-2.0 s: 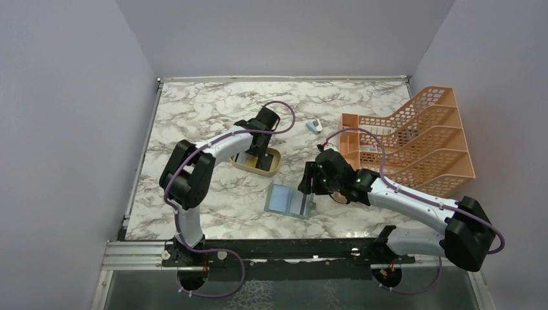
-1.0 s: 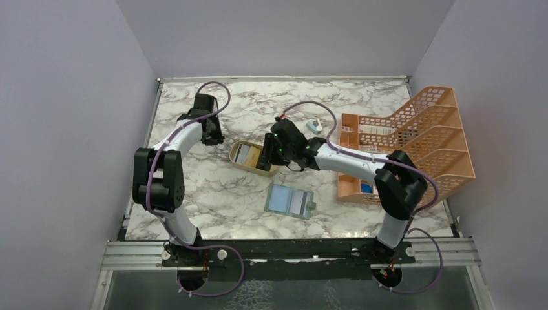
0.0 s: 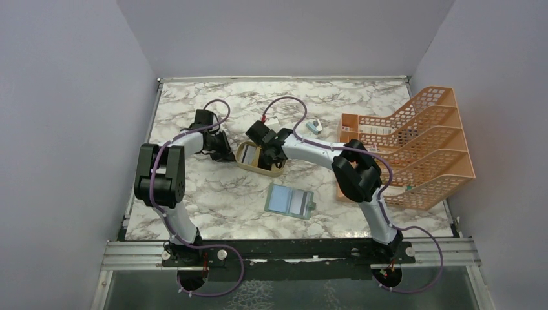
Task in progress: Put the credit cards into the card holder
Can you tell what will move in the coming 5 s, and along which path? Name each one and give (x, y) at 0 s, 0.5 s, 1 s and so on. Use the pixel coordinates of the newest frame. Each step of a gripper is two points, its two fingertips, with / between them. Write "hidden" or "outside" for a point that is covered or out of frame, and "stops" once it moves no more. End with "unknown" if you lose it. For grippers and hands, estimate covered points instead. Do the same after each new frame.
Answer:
black credit card: (266, 161) (261, 159) (258, 157) (257, 156) stops
robot's left gripper: (235, 159)/(236, 158) (236, 159)/(237, 158) (237, 160)/(239, 159) (235, 152)/(237, 151) (240, 147)/(241, 146) (241, 146)/(243, 145) (241, 149)/(244, 147) (244, 150)/(247, 148) stops
robot's right gripper: (274, 160)/(275, 160) (264, 160)/(266, 160) (259, 159)/(261, 159) (260, 159)/(261, 158) (260, 158)/(262, 158) (263, 159)/(266, 159) (263, 159)/(265, 159) (265, 158)/(267, 158) (260, 160)/(262, 160) stops

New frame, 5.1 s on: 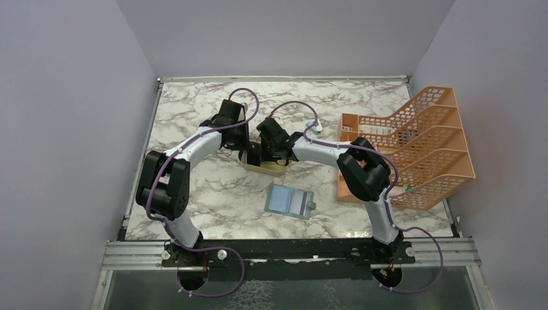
robot's left gripper: (246, 148)/(250, 148) (246, 145)/(246, 145) (245, 145)/(252, 145) (247, 148)/(248, 148) (245, 146)/(250, 146) (246, 149)/(256, 149) (232, 142)/(240, 141) (234, 147)/(241, 146) stops

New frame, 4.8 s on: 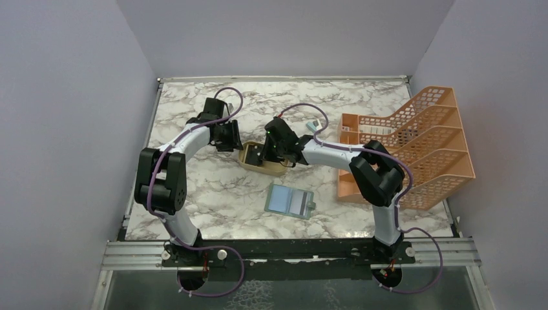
black credit card: (253, 154) (258, 155) (271, 164) (285, 188) (292, 198) stops
robot's left gripper: (234, 150)/(242, 148) (233, 147)/(241, 145) (238, 159)/(241, 158) (259, 183)/(259, 183) (262, 194)/(262, 194) (265, 197)/(265, 197) (267, 200)/(267, 200) stops
robot's right gripper: (261, 158)/(263, 158) (261, 155)/(262, 155) (276, 166)/(277, 166) (291, 190)/(292, 190) (296, 199)/(297, 199) (299, 203)/(300, 203) stops

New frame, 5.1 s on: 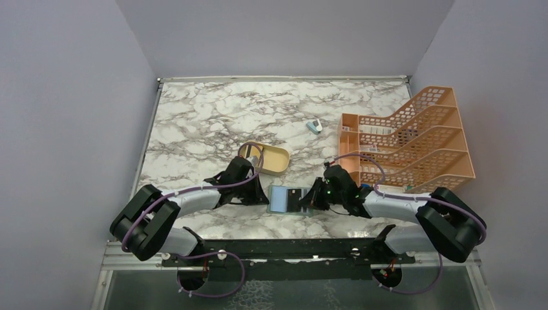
black credit card: (295, 200) (289, 200) (288, 200) (287, 200) (285, 200) (284, 200) (283, 200) (283, 200) (281, 200) (279, 200) (275, 200)
robot's left gripper: (268, 202)/(268, 202) (270, 202)/(270, 202) (270, 203)/(270, 203) (270, 203)/(270, 203) (270, 203)/(271, 203) (269, 204)/(271, 204) (263, 197)/(272, 196) (264, 198)/(272, 197) (265, 197)/(271, 197) (267, 196)/(275, 195) (270, 199)/(279, 198)
robot's right gripper: (299, 203)/(300, 203) (293, 201)/(296, 202) (296, 199)/(303, 201) (290, 197)/(296, 199) (285, 199)/(290, 201) (286, 194)/(293, 195) (307, 196)/(321, 196) (307, 198)/(321, 198) (314, 199)/(317, 199) (307, 190)/(308, 190) (302, 194)/(303, 194)

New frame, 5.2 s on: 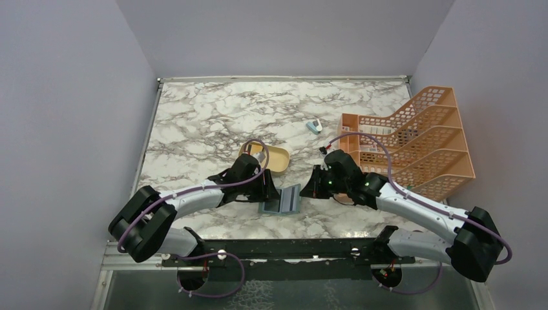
black credit card: (273, 200) (273, 200) (272, 200) (272, 200) (273, 200) (275, 200) (276, 200) (278, 200) (281, 201) (284, 202) (287, 202)
robot's left gripper: (271, 199)/(280, 197) (266, 198)/(278, 197) (267, 198)/(278, 197) (269, 200)/(279, 198) (265, 199)/(276, 198) (266, 200)/(277, 198) (270, 198)/(281, 196) (275, 197)/(285, 195) (278, 195)/(287, 193) (279, 194)/(289, 192) (284, 195)/(293, 192)
robot's right gripper: (301, 194)/(302, 194) (301, 193)/(302, 193) (300, 193)/(301, 193) (299, 193)/(300, 193) (299, 193)/(300, 193) (299, 193)/(300, 193) (299, 194)/(300, 194) (299, 196)/(301, 196) (299, 198)/(302, 199) (300, 200)/(309, 200) (305, 195)/(314, 196)

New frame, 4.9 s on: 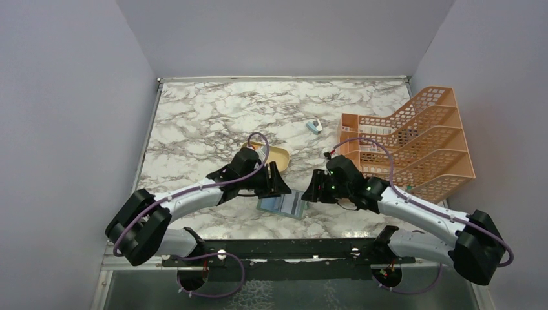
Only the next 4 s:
robot's left gripper: (282, 194)/(291, 191) (287, 196)/(296, 193) (280, 185)/(290, 184) (263, 167)/(273, 167) (245, 150)/(258, 152) (247, 155)/(259, 158) (252, 157)/(263, 160) (258, 157)/(264, 159) (253, 155)/(266, 159)

